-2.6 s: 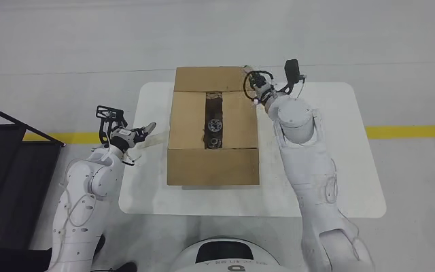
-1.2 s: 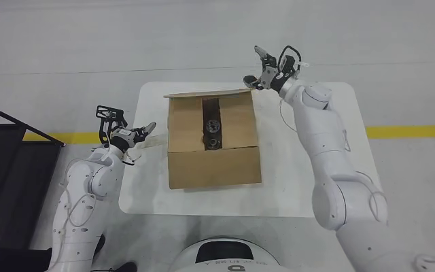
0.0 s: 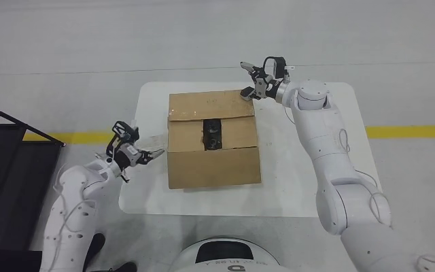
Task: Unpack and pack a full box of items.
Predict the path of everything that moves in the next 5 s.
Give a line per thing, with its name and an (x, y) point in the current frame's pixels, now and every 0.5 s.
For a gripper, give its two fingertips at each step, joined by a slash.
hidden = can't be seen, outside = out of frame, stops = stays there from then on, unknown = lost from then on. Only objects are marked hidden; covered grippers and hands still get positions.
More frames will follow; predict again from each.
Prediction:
brown cardboard box: (214, 139) (214, 139) (214, 138) (213, 134) (212, 127) stops
robot's left gripper: (137, 130)/(165, 153) (146, 136)/(169, 167) (149, 131)/(173, 163) (141, 124)/(168, 151) (136, 117)/(167, 135) (113, 107)/(151, 117) (141, 113)/(173, 127) (140, 112)/(173, 124) (125, 110)/(159, 118) (128, 112)/(163, 121) (138, 107)/(173, 118)
robot's right gripper: (241, 62)/(243, 95) (241, 62)/(243, 95) (241, 62)/(243, 95) (241, 62)/(243, 95) (241, 62)/(243, 95) (241, 62)/(243, 95) (241, 62)/(243, 95) (246, 72)/(243, 105) (236, 84)/(242, 114) (231, 86)/(240, 115) (231, 86)/(240, 115)

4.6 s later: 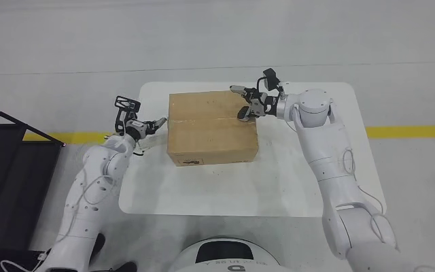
brown cardboard box: (212, 127) (213, 127) (217, 126) (224, 126) stops
clear packing tape strip: (153, 142) (154, 141) (159, 137) (165, 135) (164, 136) (163, 137) (166, 135) (171, 128) (169, 116) (169, 130) (170, 132)
robot's left gripper: (132, 110)/(167, 121) (139, 106)/(173, 118) (146, 100)/(179, 115) (153, 97)/(186, 113) (135, 100)/(170, 112) (135, 122)/(168, 138) (149, 114)/(180, 133) (151, 106)/(182, 125) (146, 103)/(177, 120) (138, 88)/(173, 108) (143, 99)/(178, 119)
robot's right gripper: (231, 86)/(240, 115) (231, 86)/(240, 115) (231, 86)/(240, 115) (251, 89)/(256, 117) stops

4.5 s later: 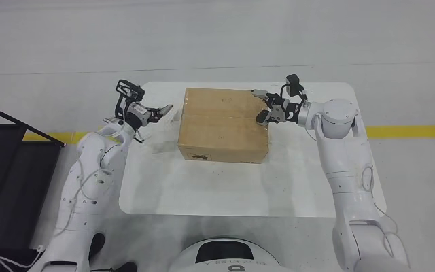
clear packing tape strip: (169, 130) (170, 132) (171, 134) (171, 135) (171, 135) (171, 135) (173, 132) (175, 127) (177, 122) stops
robot's left gripper: (138, 88)/(173, 108) (143, 99)/(178, 119) (148, 117)/(180, 134) (159, 121)/(187, 139) (127, 93)/(163, 100) (136, 109)/(169, 123) (152, 116)/(182, 132) (158, 111)/(188, 130) (156, 107)/(187, 127) (153, 100)/(185, 121) (153, 110)/(183, 130)

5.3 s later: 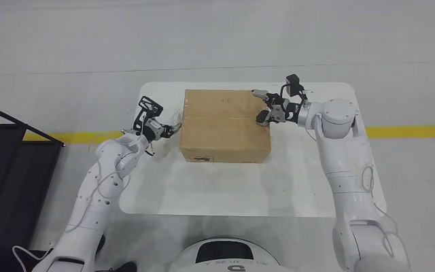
clear packing tape strip: (175, 120) (175, 119) (175, 118) (178, 115) (174, 121) (174, 120) (174, 119) (177, 116) (178, 110) (187, 105) (209, 106)
robot's left gripper: (154, 107)/(184, 127) (153, 96)/(184, 116) (151, 89)/(184, 110) (161, 78)/(196, 102) (142, 115)/(173, 136) (152, 105)/(182, 123) (145, 97)/(177, 112) (153, 99)/(184, 118) (153, 91)/(186, 109) (159, 78)/(195, 100) (191, 65)/(229, 98)

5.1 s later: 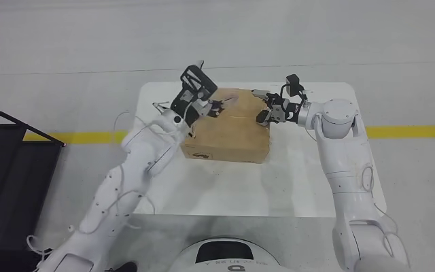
clear packing tape strip: (213, 106) (202, 128) stops
robot's left gripper: (198, 62)/(236, 100) (165, 66)/(205, 100) (104, 111)/(139, 119) (135, 95)/(169, 108) (160, 99)/(192, 114) (168, 99)/(198, 117) (171, 102)/(201, 116) stops
robot's right gripper: (253, 90)/(259, 119) (253, 90)/(259, 119) (253, 90)/(259, 119) (253, 90)/(259, 119) (253, 90)/(259, 119) (253, 90)/(259, 119) (253, 90)/(259, 119) (258, 82)/(261, 109) (205, 115)/(234, 115) (190, 136)/(226, 121) (195, 134)/(210, 127)

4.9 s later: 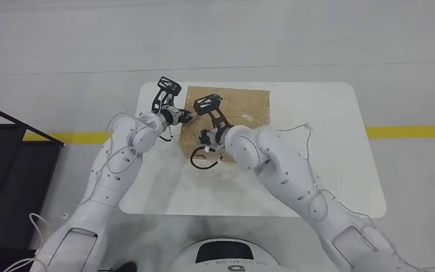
clear packing tape strip: (203, 132) (207, 125) (220, 116) (228, 122) (225, 121) (223, 119) (226, 117) stops
robot's right gripper: (192, 136)/(215, 125) (208, 120)/(208, 120) (215, 103)/(239, 101) (218, 90)/(254, 97) (206, 116)/(241, 111) (206, 125)/(245, 113) (215, 126)/(254, 116) (231, 113)/(272, 112) (280, 97)/(319, 115) (269, 91)/(290, 113) (266, 98)/(279, 111)

